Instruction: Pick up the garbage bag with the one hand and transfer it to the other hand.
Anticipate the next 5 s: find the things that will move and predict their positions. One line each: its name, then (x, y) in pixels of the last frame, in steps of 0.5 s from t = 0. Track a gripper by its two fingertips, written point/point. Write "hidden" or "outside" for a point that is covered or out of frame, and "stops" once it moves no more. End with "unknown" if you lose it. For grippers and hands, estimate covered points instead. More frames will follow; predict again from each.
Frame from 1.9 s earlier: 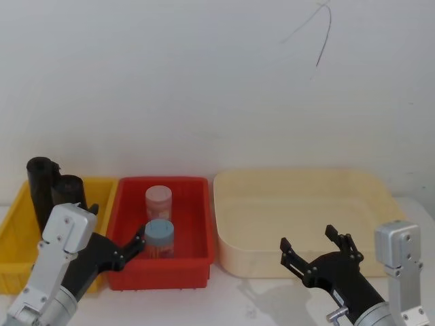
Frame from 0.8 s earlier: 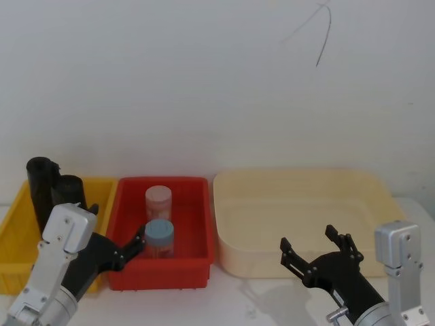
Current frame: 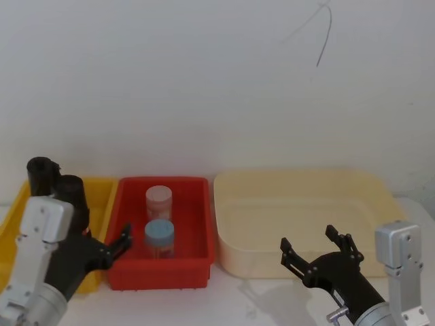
black garbage bag roll: (74, 219) (74, 219) (74, 219) (74, 219) (74, 219) (76, 218) (75, 217) (73, 213) (71, 210) (97, 160) (125, 122)
robot's left gripper: (86, 213)/(132, 227) (63, 210)/(110, 219) (58, 207)/(104, 218) (54, 208)/(98, 221) (51, 202)/(95, 215) (49, 190)/(92, 204) (51, 185)/(91, 199) (59, 186)/(84, 195) (64, 180)/(87, 189) (85, 127)/(108, 140) (121, 84)/(143, 99)
robot's right gripper: (284, 241)/(328, 228) (284, 241)/(328, 228) (284, 241)/(327, 228) (284, 241)/(327, 228) (284, 241)/(327, 228) (284, 241)/(327, 228) (284, 241)/(327, 228) (284, 241)/(327, 228) (284, 241)/(327, 228) (282, 239)/(325, 225) (261, 223)/(301, 204)

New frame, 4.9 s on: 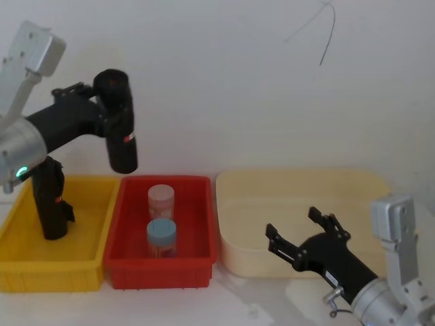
black garbage bag roll: (117, 121) (155, 124) (184, 128) (195, 131) (198, 133) (199, 133) (199, 133) (199, 133) (201, 133) (204, 132) (206, 131)
robot's left gripper: (112, 87)/(135, 102) (159, 87)/(180, 103) (187, 95)/(207, 111) (196, 97)/(216, 113) (199, 98)/(218, 114) (200, 98)/(219, 114) (200, 98)/(219, 114) (200, 98)/(219, 114) (200, 98)/(219, 114) (200, 98)/(219, 114) (197, 95)/(223, 117)
robot's right gripper: (266, 227)/(307, 210) (242, 205)/(280, 185) (230, 191)/(267, 170) (219, 181)/(255, 160) (208, 165)/(245, 142) (202, 163)/(239, 141) (189, 170)/(226, 149) (179, 170)/(215, 150) (174, 166)/(210, 149) (179, 161)/(200, 151) (183, 159)/(200, 152)

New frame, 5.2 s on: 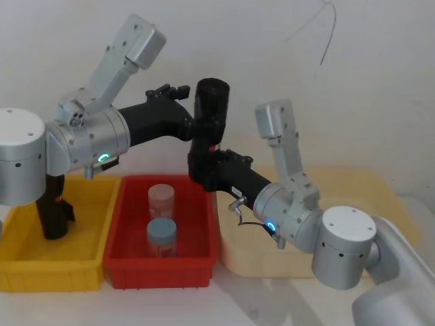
black garbage bag roll: (207, 131) (249, 134) (277, 156) (286, 215) (298, 219) (309, 224) (314, 226) stops
robot's left gripper: (194, 93)/(226, 119) (179, 92)/(215, 119) (147, 94)/(185, 119) (106, 103)/(148, 125) (68, 115)/(114, 134) (56, 119)/(102, 137) (52, 120)/(99, 138) stops
robot's right gripper: (190, 156)/(207, 150) (227, 156)/(245, 153) (257, 179)/(274, 175) (269, 193)/(297, 185) (270, 176)/(307, 165) (252, 143)/(292, 126) (208, 151)/(246, 128) (157, 200)/(193, 173) (130, 222)/(165, 194) (125, 230)/(159, 202) (132, 233)/(165, 206)

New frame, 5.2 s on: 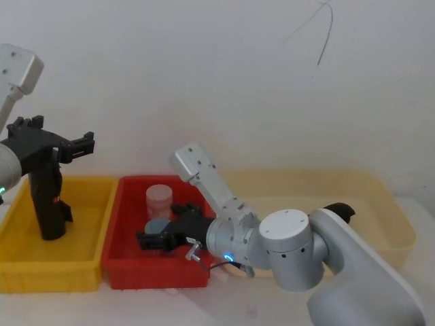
toothpick jar with blue lid: (160, 240) (161, 240) (162, 239) (164, 240) (164, 239) (167, 231) (194, 179) (258, 156) (256, 223) (247, 225) (248, 225)
robot's right gripper: (138, 234)/(170, 209) (150, 238)/(181, 213) (152, 244)/(183, 219) (149, 244)/(180, 220) (148, 237)/(170, 221) (150, 225)/(172, 213) (180, 169)/(204, 161) (246, 145)/(271, 140) (254, 165)/(288, 156) (229, 182)/(266, 164) (213, 194)/(250, 169)

